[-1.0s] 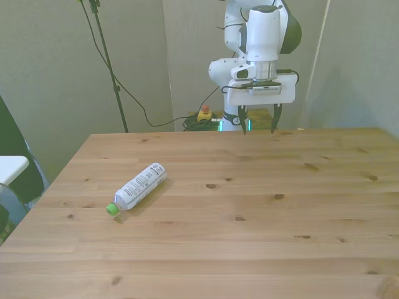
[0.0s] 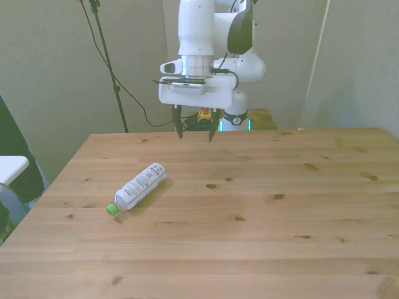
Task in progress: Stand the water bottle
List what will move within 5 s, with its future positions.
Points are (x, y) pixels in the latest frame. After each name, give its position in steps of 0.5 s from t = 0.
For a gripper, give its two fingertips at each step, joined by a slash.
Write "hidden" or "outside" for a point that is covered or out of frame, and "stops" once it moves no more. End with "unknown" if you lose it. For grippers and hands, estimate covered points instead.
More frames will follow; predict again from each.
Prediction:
white water bottle with green cap: (139, 188) (139, 188) (139, 188) (139, 188) (139, 188) (140, 188) (141, 188) (156, 184) (171, 177) (185, 163) (199, 175)
gripper: (187, 135)/(214, 138) (154, 142)/(180, 148) (114, 163)/(137, 174) (103, 190)/(125, 205) (105, 200)/(126, 215) (105, 203)/(125, 218) (110, 207)/(122, 216) (120, 208)/(125, 212) (141, 168)/(148, 171) (160, 143)/(166, 147) (182, 152)/(190, 157)

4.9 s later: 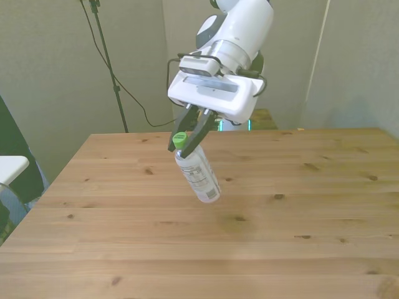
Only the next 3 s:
white water bottle with green cap: (197, 170) (207, 195) (209, 210) (210, 212) stops
gripper: (176, 148)/(183, 152) (194, 171)/(202, 176) (196, 183)/(204, 189) (195, 185)/(202, 191) (193, 178)/(211, 192) (197, 140)/(228, 153) (219, 121)/(250, 127)

